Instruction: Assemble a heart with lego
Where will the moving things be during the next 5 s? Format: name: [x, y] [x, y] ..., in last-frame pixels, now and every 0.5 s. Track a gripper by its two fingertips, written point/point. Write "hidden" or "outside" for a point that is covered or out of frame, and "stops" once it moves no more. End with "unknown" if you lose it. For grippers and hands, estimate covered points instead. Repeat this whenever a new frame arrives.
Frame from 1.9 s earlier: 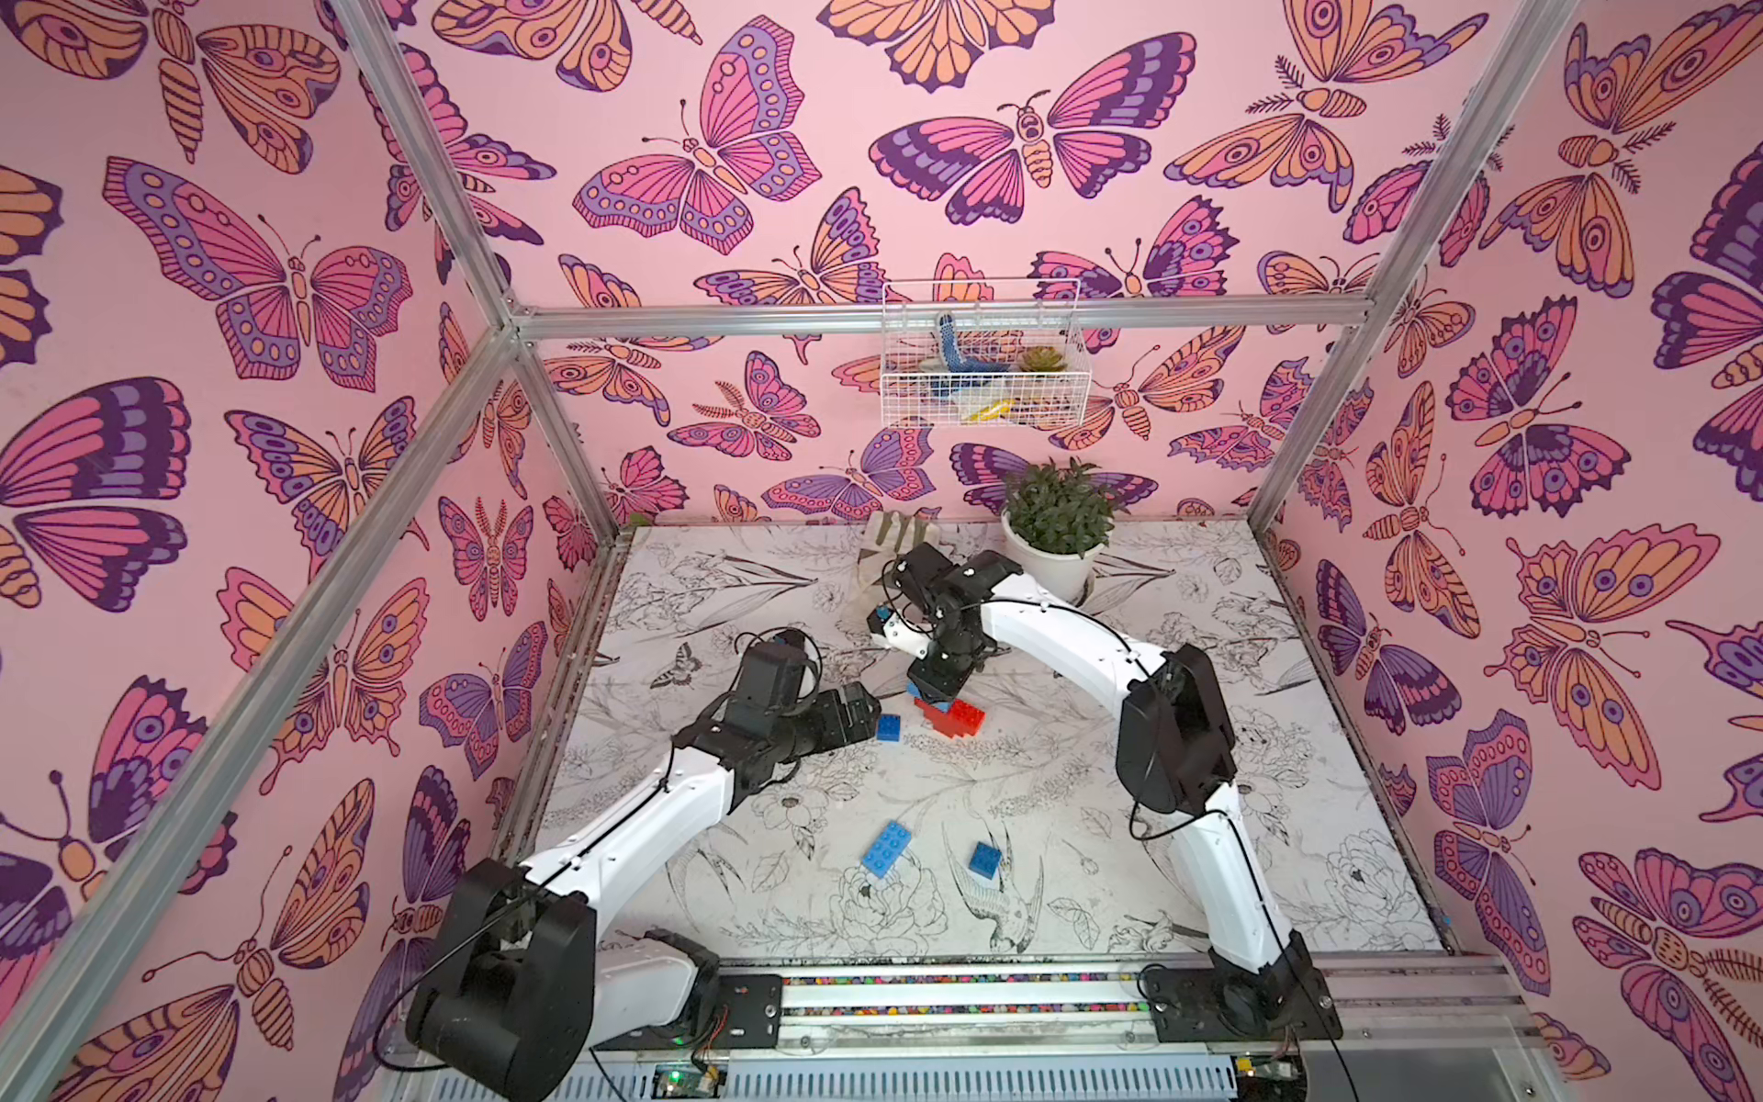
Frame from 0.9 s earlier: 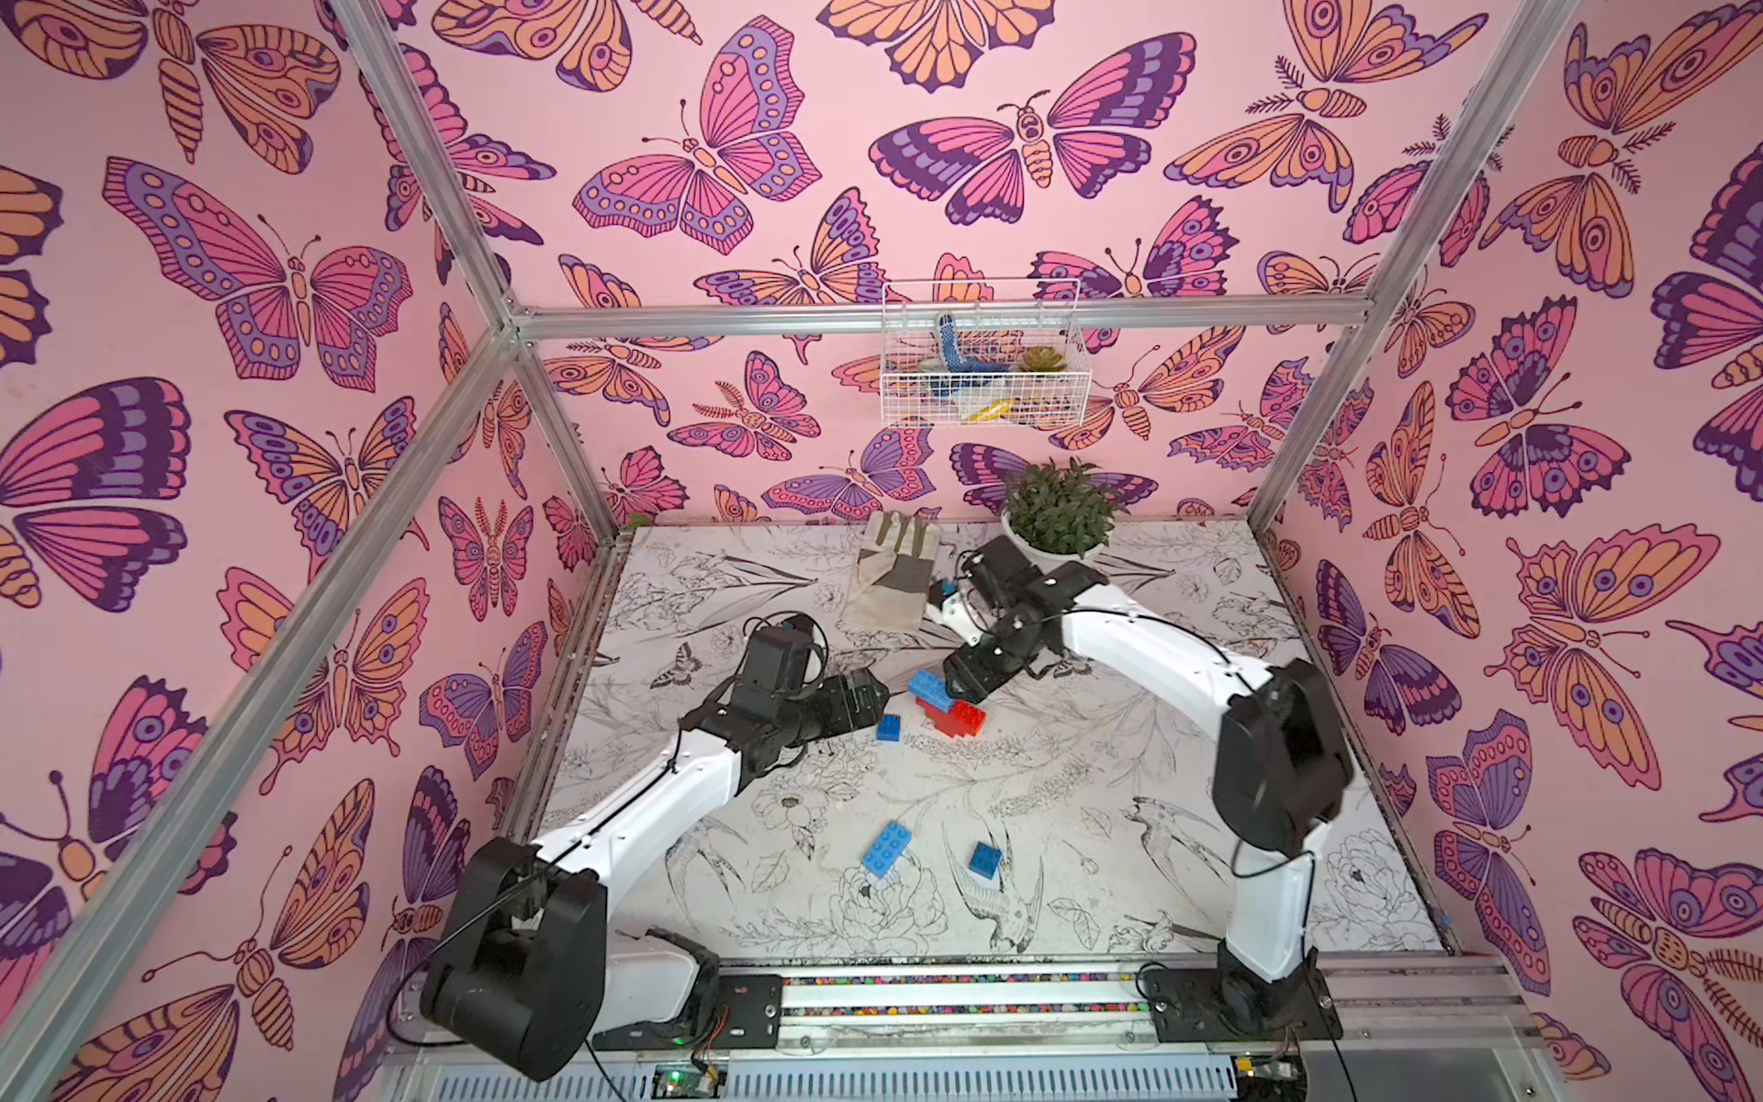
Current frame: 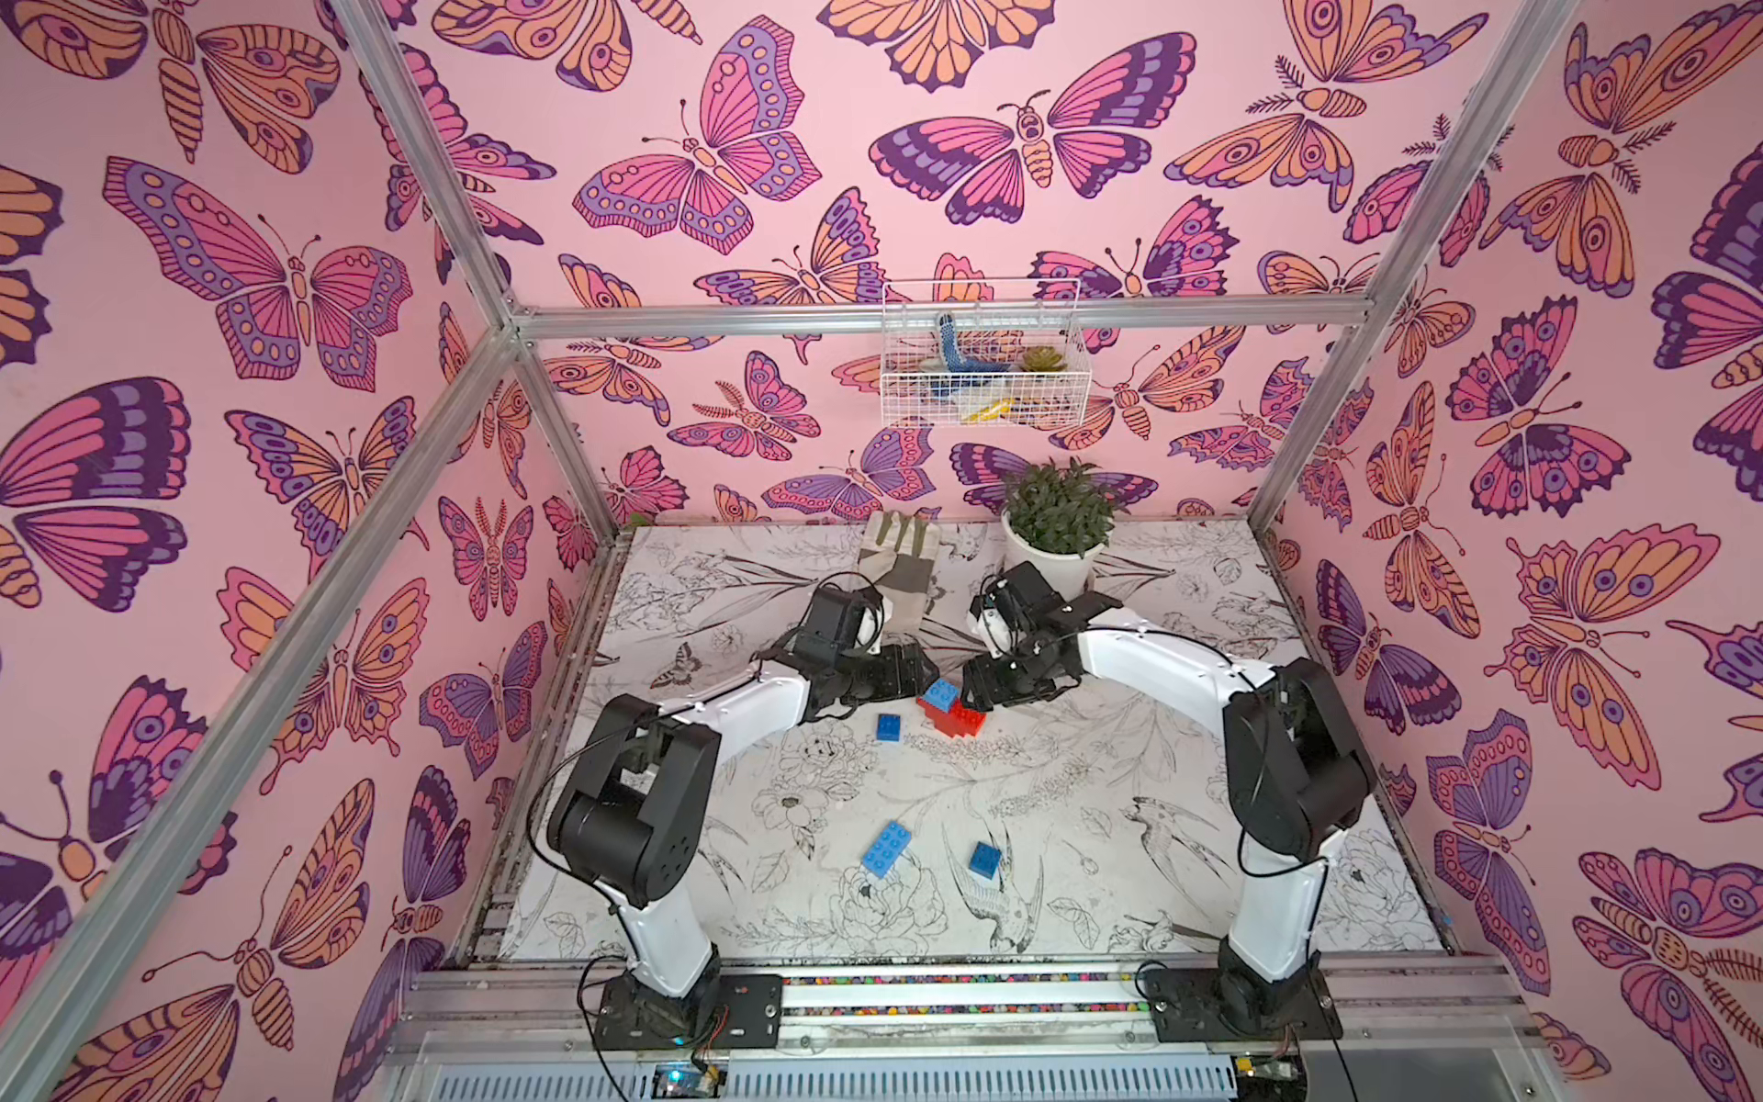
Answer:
robot's left gripper: [896, 682]/[940, 675] [903, 692]/[943, 685] [906, 690]/[941, 685] [907, 694]/[942, 690] [908, 698]/[944, 694] [904, 698]/[945, 692] [895, 677]/[947, 669] [846, 684]/[907, 676] [775, 729]/[841, 713] [749, 746]/[815, 723] [748, 747]/[813, 723]
robot's right gripper: [962, 703]/[996, 697] [962, 706]/[995, 699] [964, 706]/[997, 700] [964, 706]/[997, 699] [966, 705]/[998, 698] [967, 705]/[998, 698] [964, 697]/[997, 688] [954, 696]/[991, 682] [920, 866]/[945, 824] [896, 872]/[920, 826] [864, 845]/[885, 805]

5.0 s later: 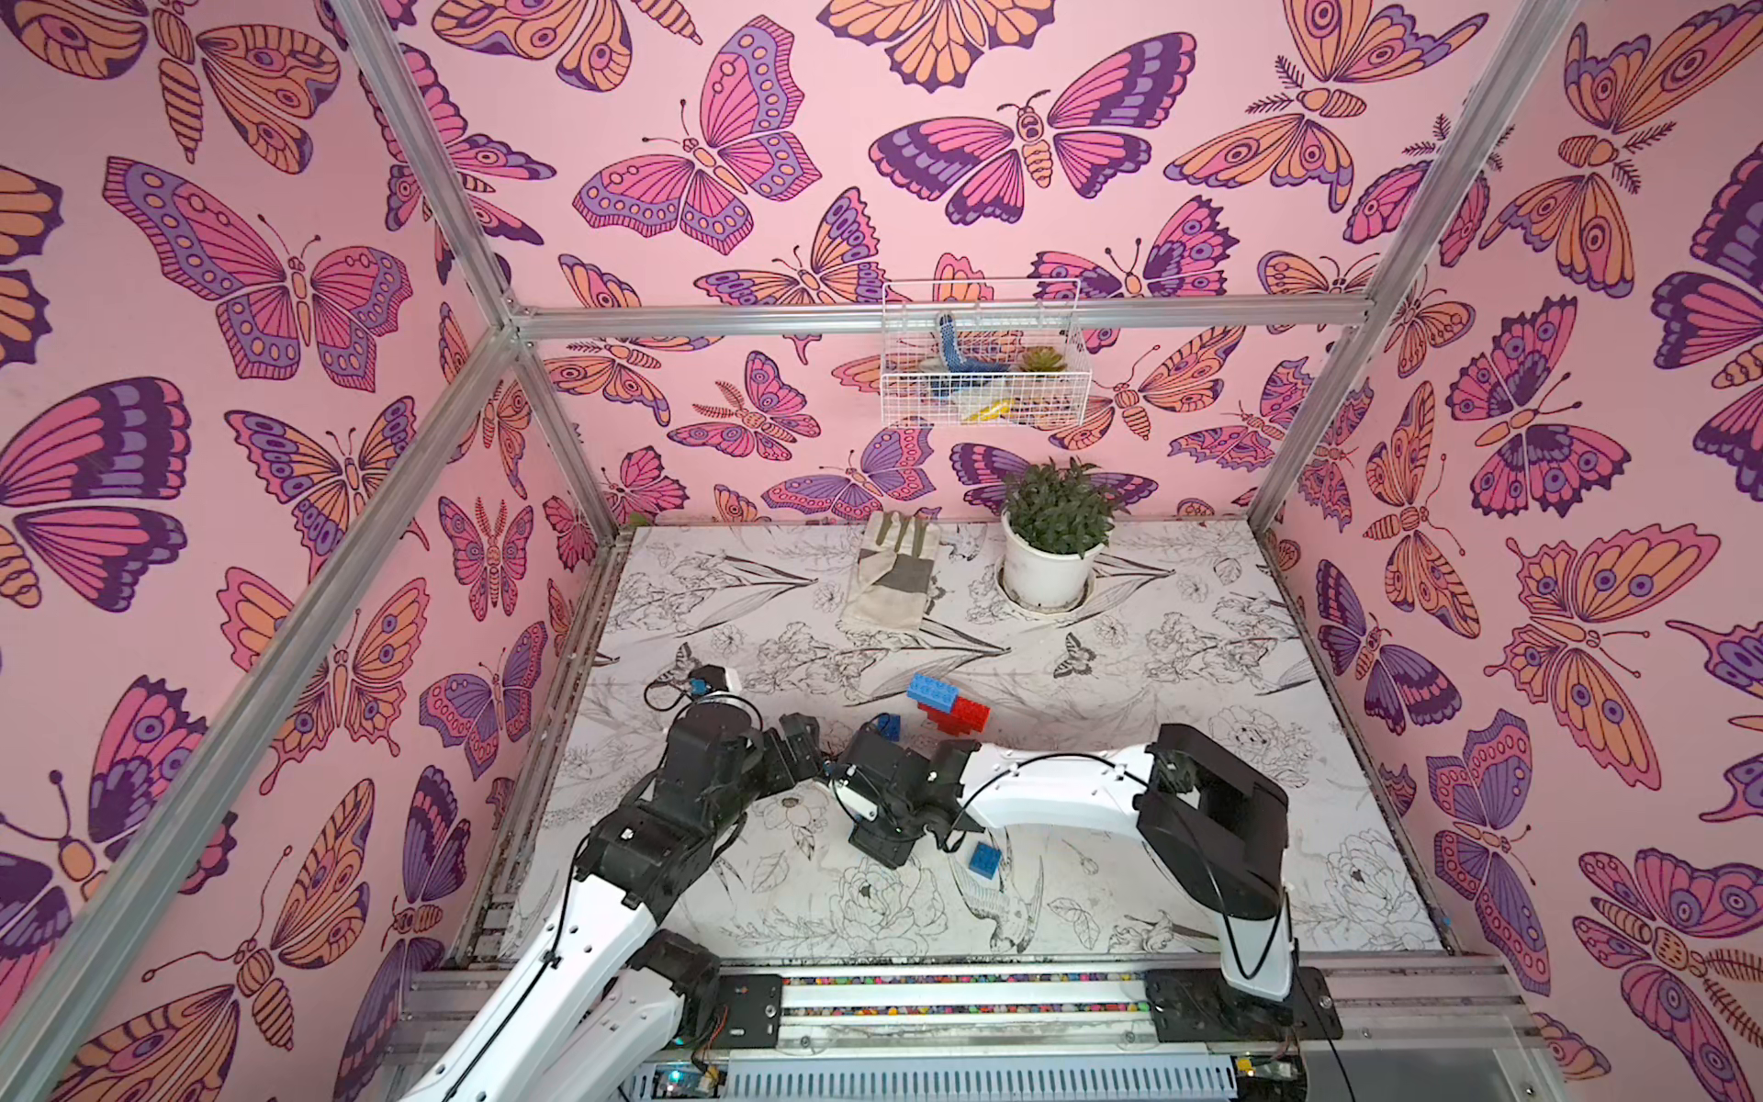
long light blue brick: hidden [873, 813] [895, 790] [952, 739] [978, 708] stops
robot's left gripper: [748, 747]/[813, 723] [750, 748]/[815, 724] [756, 742]/[822, 719] [815, 701]/[871, 685] [873, 688]/[912, 678] [895, 687]/[928, 678] [905, 689]/[933, 681] stops
robot's right gripper: [864, 845]/[885, 805] [875, 840]/[887, 814] [898, 818]/[908, 797] [973, 729]/[985, 710] [980, 724]/[989, 705] [974, 718]/[983, 699] [974, 719]/[982, 700] [972, 717]/[979, 699] [974, 719]/[981, 700] [979, 705]/[996, 673] [968, 687]/[988, 658]

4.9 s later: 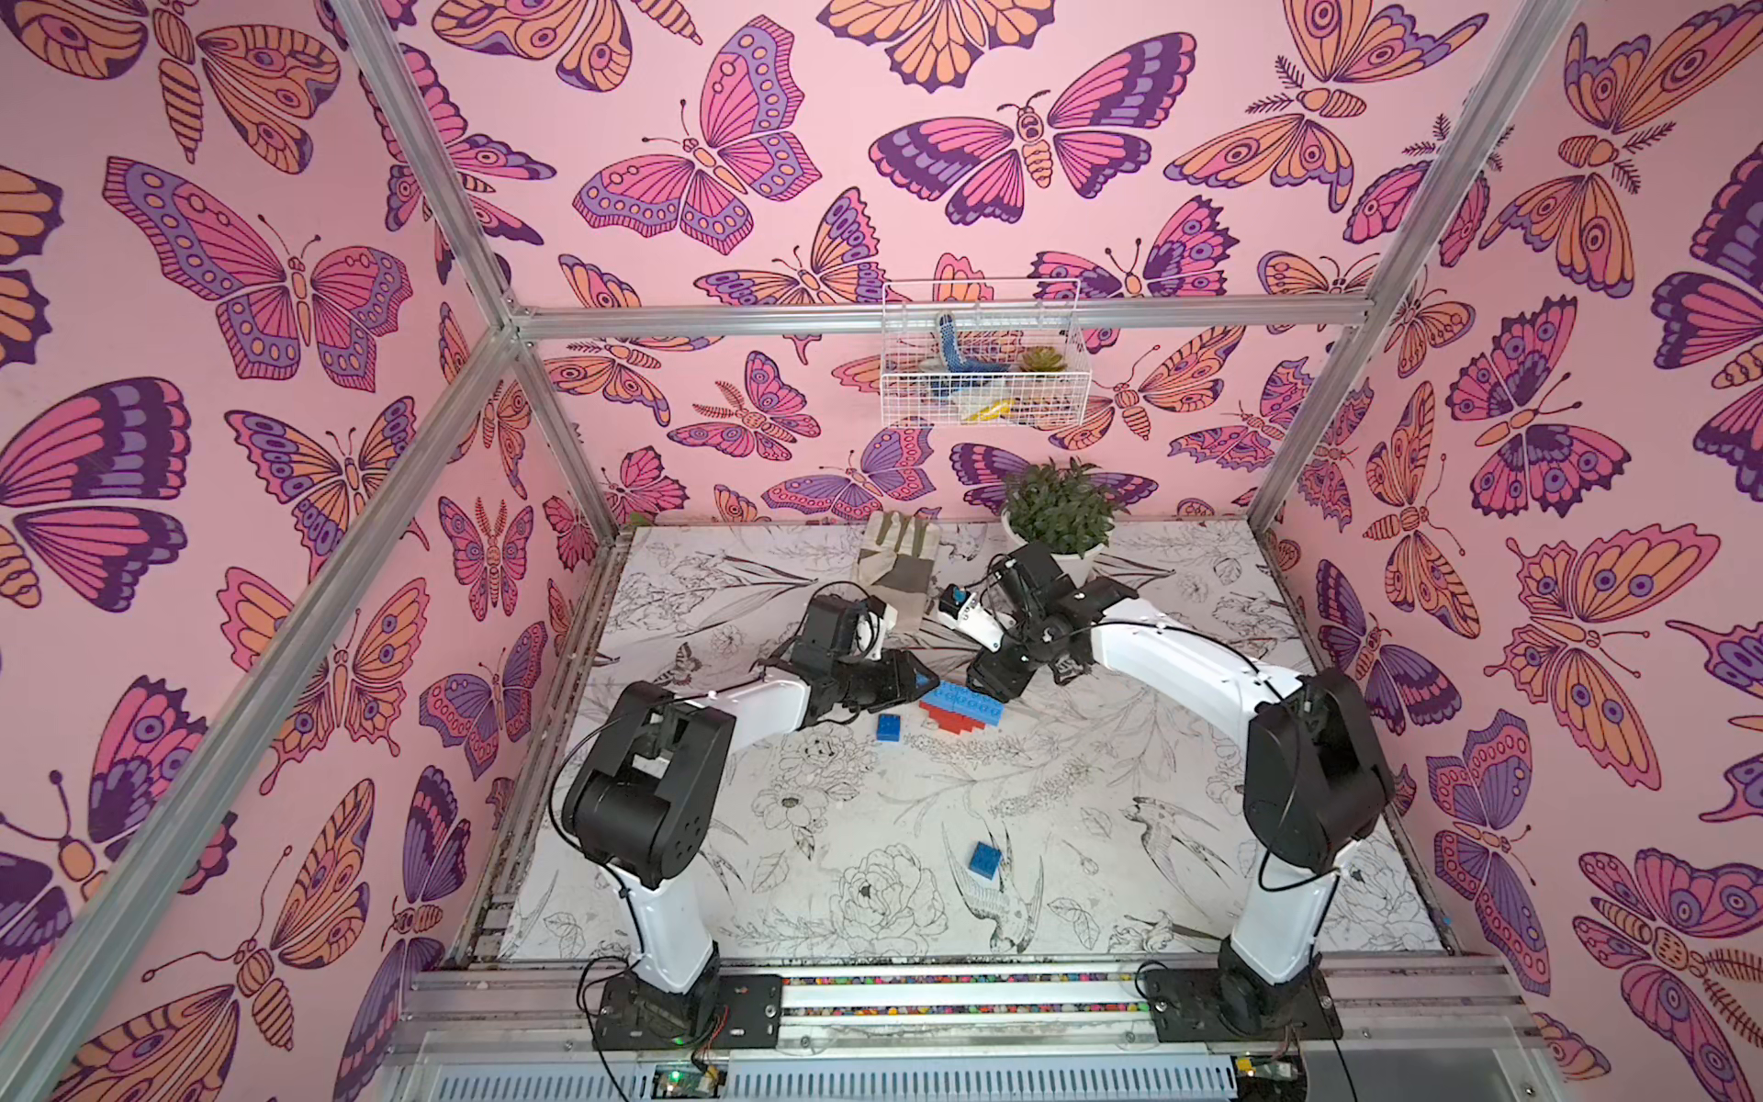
robot's left gripper: [918, 689]/[939, 682] [918, 691]/[939, 683] [918, 692]/[939, 684] [917, 692]/[940, 684] [912, 683]/[945, 673] [890, 678]/[936, 665] [852, 702]/[905, 690] [844, 715]/[898, 701] [843, 717]/[898, 703] [844, 717]/[898, 702] [868, 679]/[917, 664]
robot's right gripper: [968, 687]/[989, 657] [971, 692]/[991, 664] [968, 696]/[985, 668] [964, 695]/[980, 664] [959, 696]/[982, 659] [970, 672]/[1008, 640] [987, 831]/[1023, 790] [981, 884]/[1009, 845] [975, 878]/[995, 849] [974, 852]/[988, 832] [989, 735]/[1004, 718]

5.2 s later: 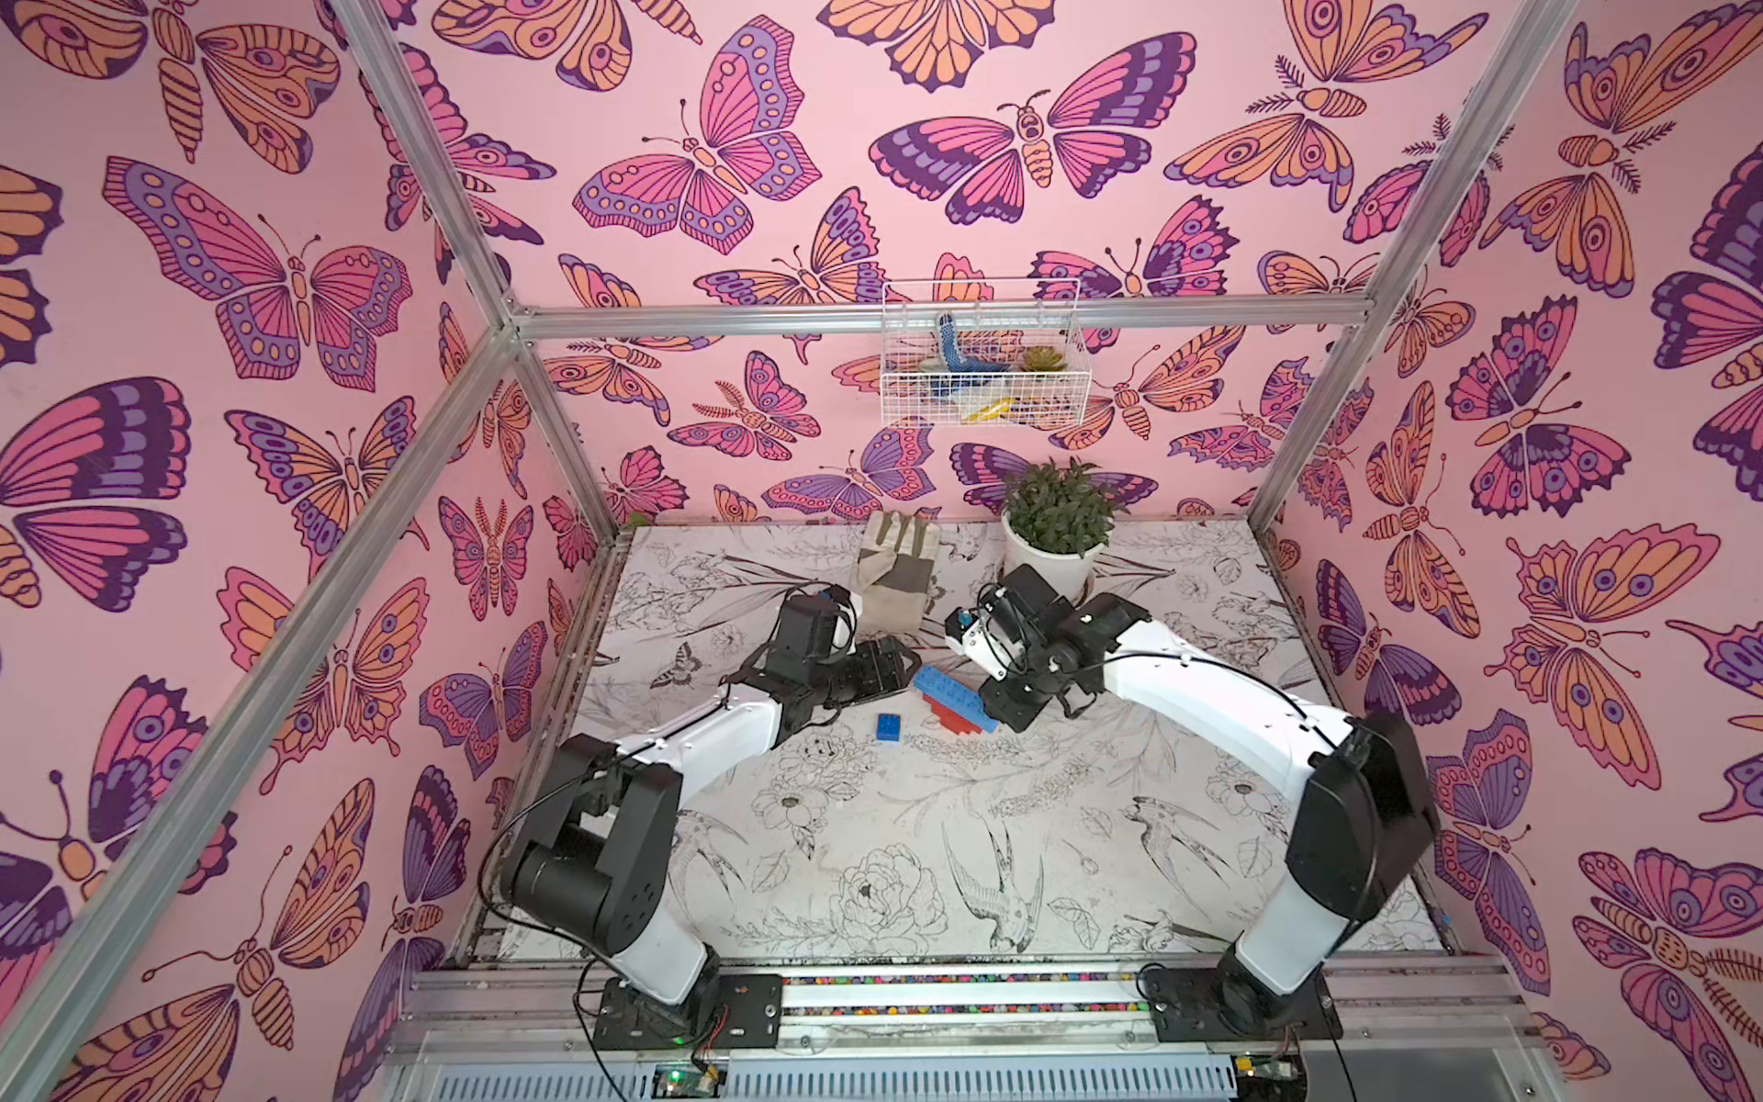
robot's left gripper: [879, 676]/[920, 661] [897, 672]/[931, 659] [908, 675]/[937, 664] [912, 676]/[936, 666] stops

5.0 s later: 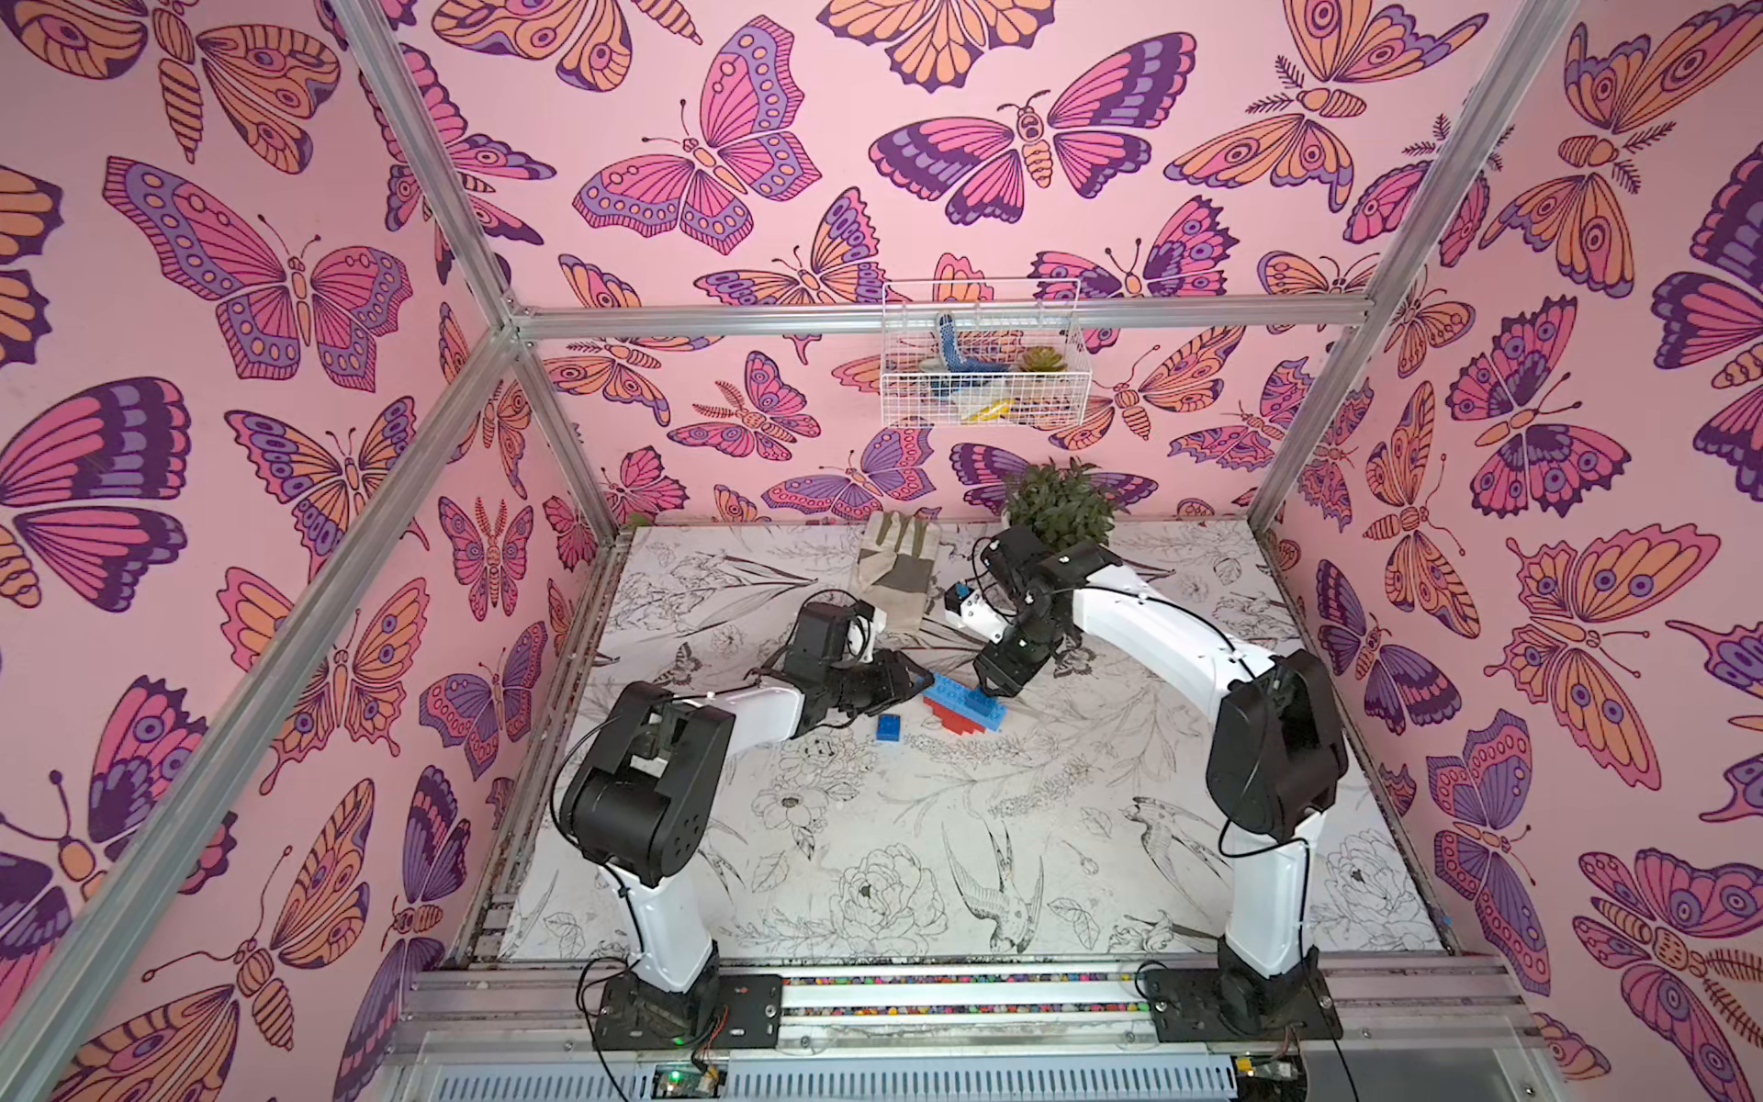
robot's left gripper: [915, 690]/[934, 681] [915, 690]/[933, 681] [915, 691]/[934, 681] [915, 691]/[934, 681] [915, 691]/[934, 681] [913, 692]/[934, 681] [908, 695]/[932, 683] [904, 693]/[929, 680] [879, 685]/[911, 672] [859, 731]/[902, 725] [867, 728]/[904, 728]
robot's right gripper: [983, 693]/[1005, 669] [984, 694]/[1004, 670] [984, 696]/[1002, 672] [983, 697]/[1000, 673] [982, 700]/[997, 675] [980, 697]/[997, 674] [977, 694]/[997, 670] [974, 695]/[994, 670] [976, 679]/[1006, 655] [1005, 707]/[1046, 688] [1011, 708]/[1055, 695]

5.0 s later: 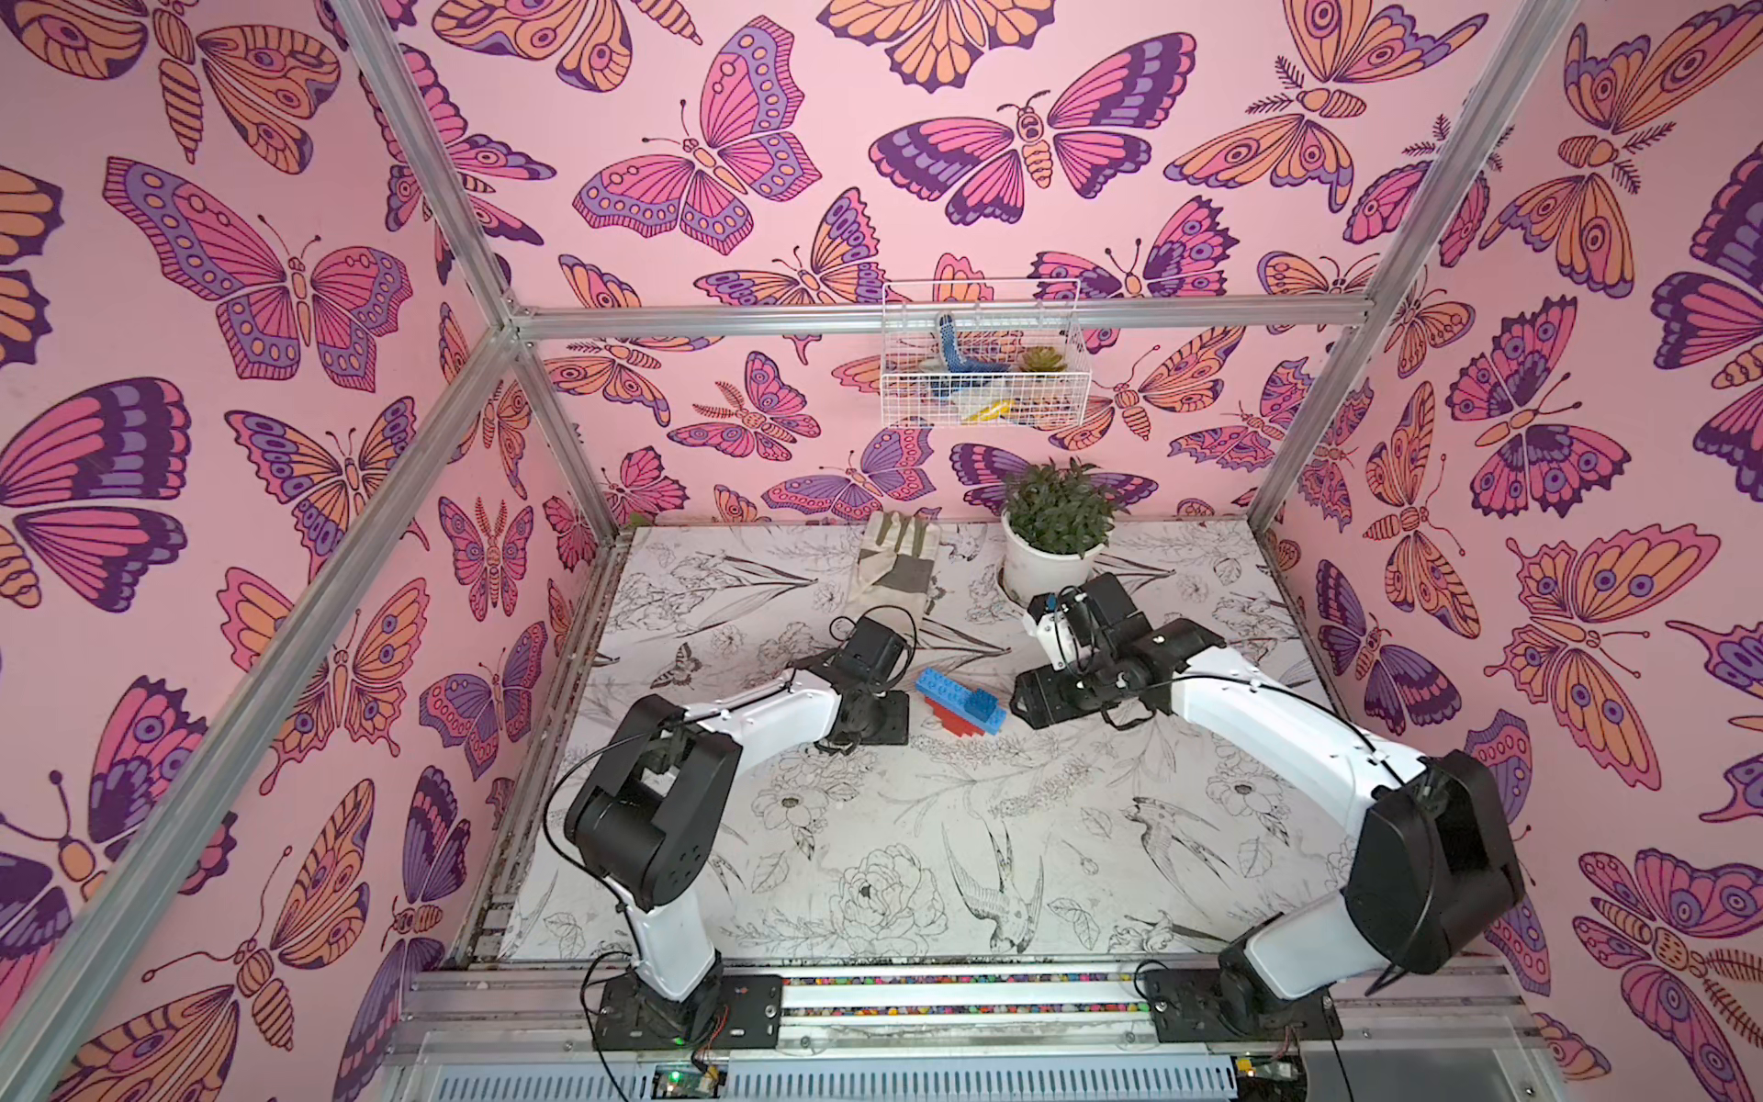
robot's left gripper: [867, 728]/[904, 728] [875, 721]/[906, 724] [873, 720]/[894, 723] [908, 667]/[929, 672] [934, 669]/[954, 676] [936, 672]/[955, 679] [938, 671]/[959, 680] [937, 667]/[965, 679] [930, 654]/[969, 669] [890, 660]/[933, 666] [858, 666]/[900, 662]
robot's right gripper: [1011, 708]/[1055, 695] [1011, 711]/[1054, 698] [1009, 717]/[1052, 703] [1004, 717]/[1047, 706] [999, 714]/[1041, 706] [996, 719]/[1039, 711] [994, 721]/[1038, 713] [992, 715]/[1035, 707] [977, 732]/[1021, 720] [980, 736]/[1026, 721] [997, 720]/[1044, 700]

